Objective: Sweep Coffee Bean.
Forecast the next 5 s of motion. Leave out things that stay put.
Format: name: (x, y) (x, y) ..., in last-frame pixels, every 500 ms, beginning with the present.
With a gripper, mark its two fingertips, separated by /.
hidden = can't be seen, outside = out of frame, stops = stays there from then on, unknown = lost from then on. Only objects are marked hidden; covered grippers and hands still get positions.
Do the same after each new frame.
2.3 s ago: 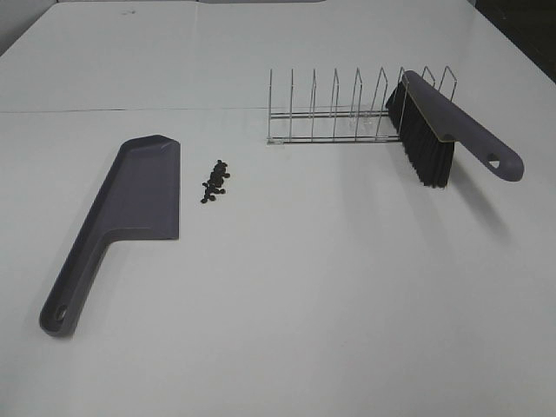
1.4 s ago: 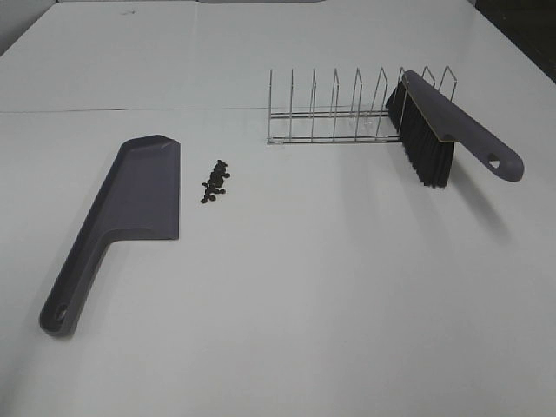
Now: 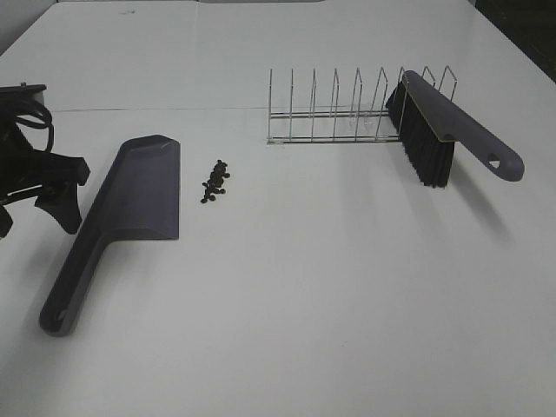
gray dustpan: (123, 215) (123, 215) (123, 215) (125, 215) (122, 213) (117, 195) (116, 189) stops
left gripper: (4, 236)/(73, 233) (31, 257)/(98, 257) (50, 276)/(114, 279) (65, 278)/(99, 280) (63, 275)/(92, 276) (56, 259)/(87, 261) (54, 254)/(85, 255) stops

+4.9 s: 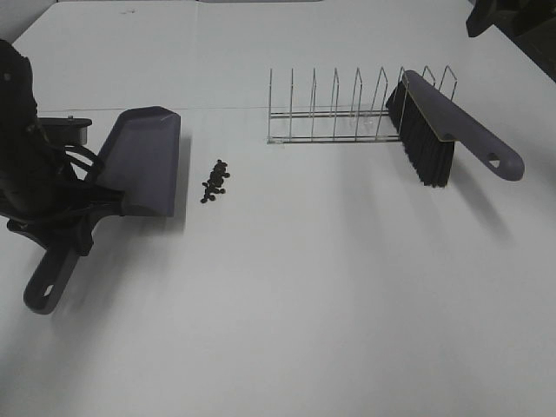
gray dustpan: (117, 190) (117, 190) (117, 190) (117, 190) (117, 190) (117, 191) (113, 203) (123, 214) (133, 224) stops
gray brush with black bristles: (443, 131) (443, 131) (442, 131) (442, 131) (441, 130) (462, 77) (465, 61) (415, 102) (359, 152) (315, 191) (265, 203)
left gripper: (54, 254)/(85, 255) (54, 253)/(85, 255) (54, 253)/(86, 255) (55, 253)/(86, 255) (55, 253)/(86, 255) (54, 254)/(85, 255) (47, 262)/(78, 265) (58, 274)/(88, 277) (70, 286)/(99, 288) stops
right gripper: (470, 36)/(516, 35) (450, 63)/(491, 59) (430, 89)/(465, 84) (414, 112)/(444, 106) (416, 123)/(440, 116) (435, 65)/(461, 59) (437, 51)/(465, 44) (384, 94)/(411, 86) (325, 144)/(352, 135) (283, 182)/(308, 173) (231, 192)/(256, 184)

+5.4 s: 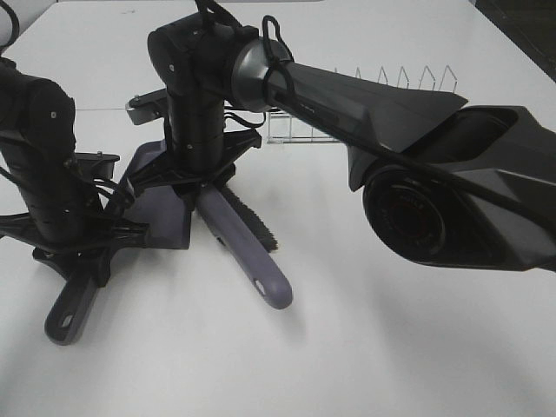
gray brush with black bristles: (230, 222) (183, 197) (200, 109) (322, 53) (406, 78) (448, 133) (471, 165) (459, 160) (449, 149) (439, 138) (439, 134)
right gripper: (190, 209)/(215, 201) (156, 186)/(184, 177) (165, 86)/(195, 76) (288, 28)/(317, 20) (371, 60)/(401, 52) (411, 123)/(441, 116) (437, 156)/(464, 149) (426, 149)/(454, 143) (421, 136)/(448, 131) (416, 122)/(442, 119) (417, 119)/(443, 116)

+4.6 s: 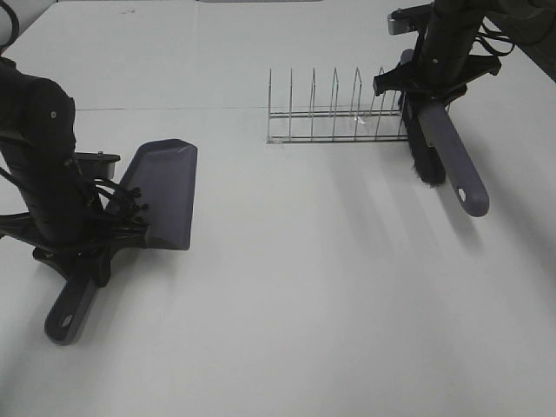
gray dustpan: (135, 222) (135, 222) (135, 222) (135, 222) (142, 222) (159, 221) (171, 217) stops
pile of coffee beans: (129, 206) (129, 206) (129, 206) (129, 206) (136, 206) (154, 205) (166, 205) stops
left gripper: (74, 284)/(102, 287) (74, 284)/(102, 287) (74, 284)/(102, 287) (74, 284)/(102, 287) (82, 283)/(109, 286) (101, 282)/(129, 284) (112, 277)/(150, 278) (104, 245)/(163, 245) (49, 186)/(108, 188) (0, 155)/(54, 156) outside
right gripper: (415, 120)/(440, 116) (418, 118)/(444, 115) (418, 114)/(445, 111) (412, 105)/(447, 104) (409, 91)/(458, 93) (417, 75)/(472, 76) (422, 69)/(482, 69) (426, 69)/(487, 68) (450, 54)/(515, 54) (473, 45)/(540, 45) outside

